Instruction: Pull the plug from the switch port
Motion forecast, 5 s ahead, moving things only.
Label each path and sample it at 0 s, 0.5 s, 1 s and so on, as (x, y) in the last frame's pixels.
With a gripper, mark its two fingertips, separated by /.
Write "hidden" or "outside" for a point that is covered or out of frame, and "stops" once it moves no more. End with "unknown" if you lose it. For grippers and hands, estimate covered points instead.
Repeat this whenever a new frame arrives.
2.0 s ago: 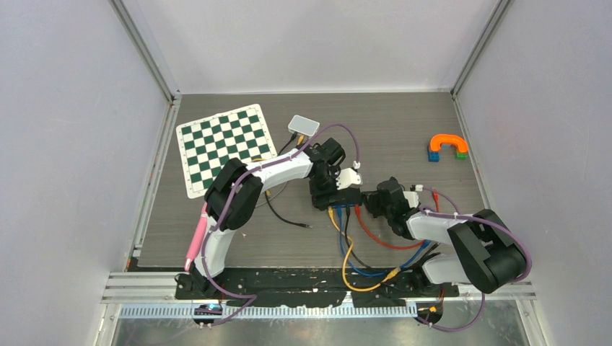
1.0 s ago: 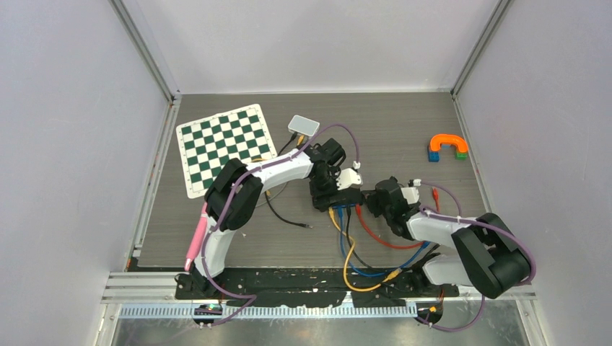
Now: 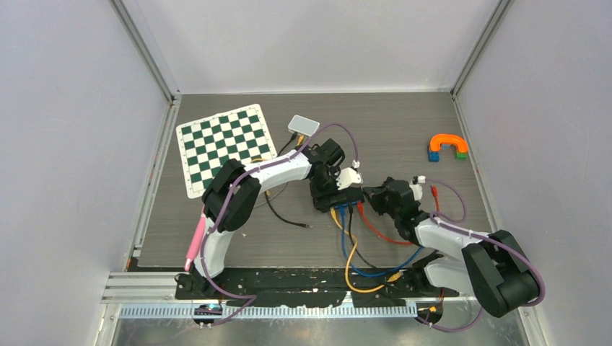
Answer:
robot's left gripper: (323, 196)/(326, 212) (324, 197)/(326, 213) (326, 197)/(329, 214) (327, 199)/(329, 215) (330, 198)/(332, 215) (325, 202)/(328, 218) (323, 201)/(326, 223) (318, 203)/(323, 226) (316, 202)/(322, 225) (314, 198)/(321, 221) (303, 173)/(321, 197)
robot's right gripper: (366, 190)/(366, 191) (367, 193)/(367, 194) (370, 195)/(370, 196) (371, 197)/(371, 198) (375, 196)/(375, 197) (386, 185)/(386, 186) (397, 175)/(398, 176) (385, 181)/(388, 184) (389, 180)/(402, 187) (405, 205)/(417, 214) (404, 189)/(417, 197)

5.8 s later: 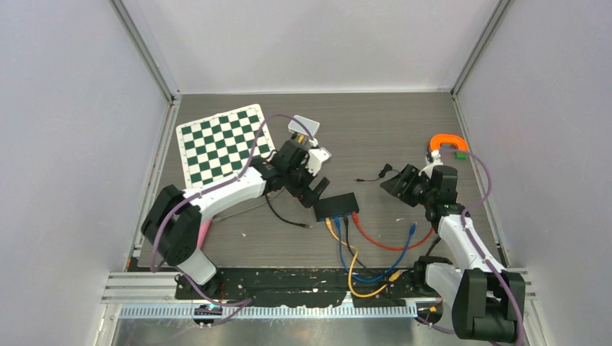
robot's left gripper: (300, 182)/(318, 201) (318, 189)/(331, 212) (328, 192)/(339, 215) (332, 194)/(342, 217) (332, 194)/(343, 217) (334, 199)/(342, 217) stops
robot's right gripper: (382, 184)/(393, 191) (371, 200)/(379, 206) (369, 206)/(376, 212) (366, 209)/(373, 215) (364, 209)/(371, 215) (362, 210)/(367, 215) (352, 211)/(357, 215) stops

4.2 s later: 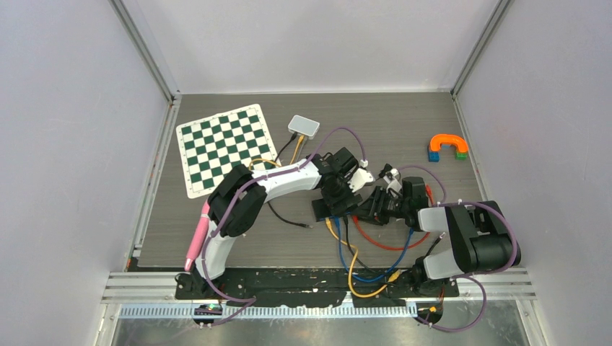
robot's right gripper: (352, 213)/(356, 217) (352, 212)/(355, 216) (353, 214)/(355, 216) (353, 214)/(354, 214) (355, 216)/(356, 216) (358, 218)/(358, 219) (358, 218)/(359, 219) (358, 220)/(358, 220) (354, 219)/(355, 219) (356, 221)/(357, 223) (368, 201)/(370, 202)

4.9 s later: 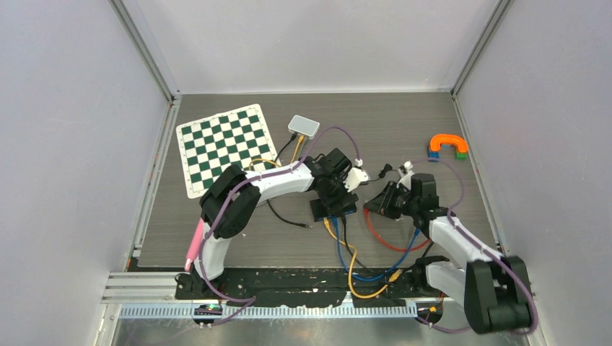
red ethernet cable: (403, 231) (409, 211) (409, 201) (418, 197) (440, 181) (450, 172) (437, 175) (423, 178) (409, 181) (402, 183) (402, 183)
robot's left gripper: (332, 199)/(340, 215) (331, 198)/(342, 221) (330, 193)/(343, 216) (329, 181)/(345, 204) (313, 183)/(331, 206) (313, 182)/(330, 204) (312, 183)/(329, 205) (312, 185)/(329, 207) (312, 186)/(329, 208) (305, 190)/(323, 211) (304, 189)/(323, 210)
robot's right gripper: (366, 206)/(368, 207) (389, 163)/(391, 164) (416, 133)/(418, 134) (445, 136)/(447, 137) (474, 116)/(477, 117) (458, 91)/(461, 91) (390, 129)/(393, 128) (374, 142)/(376, 141) (372, 149)/(374, 149) (370, 163)/(380, 163) (369, 194)/(383, 193)

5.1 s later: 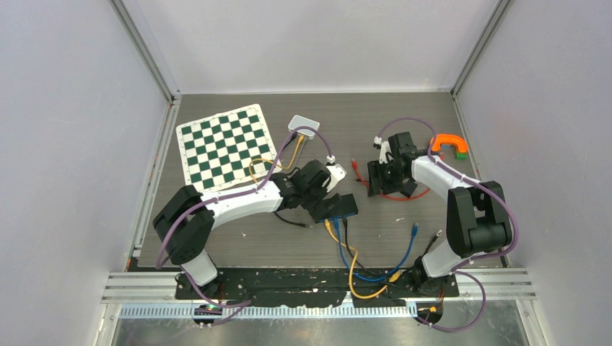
red ethernet cable: (402, 183) (405, 190) (412, 209) (413, 209) (413, 207) (411, 201) (410, 196) stops
robot's right gripper: (369, 195)/(383, 193) (374, 193)/(382, 192) (378, 194)/(381, 193) (374, 178)/(376, 177) (367, 189)/(383, 186) (371, 192)/(379, 191) (375, 184)/(376, 184) (366, 185)/(381, 181) (365, 168)/(389, 166) (353, 203)/(366, 209) (351, 205)/(361, 211)

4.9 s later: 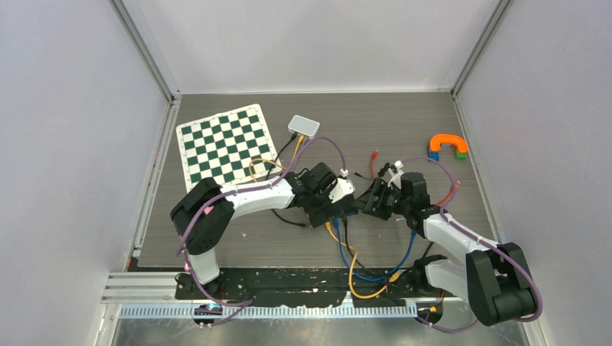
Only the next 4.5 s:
robot's right gripper: (351, 204)/(362, 209) (349, 211)/(355, 215) (344, 215)/(348, 218) (342, 216)/(345, 218) (342, 216)/(345, 218) (343, 217)/(345, 218) (345, 212)/(351, 217) (347, 215)/(352, 219) (344, 216)/(347, 220) (344, 216)/(347, 219)

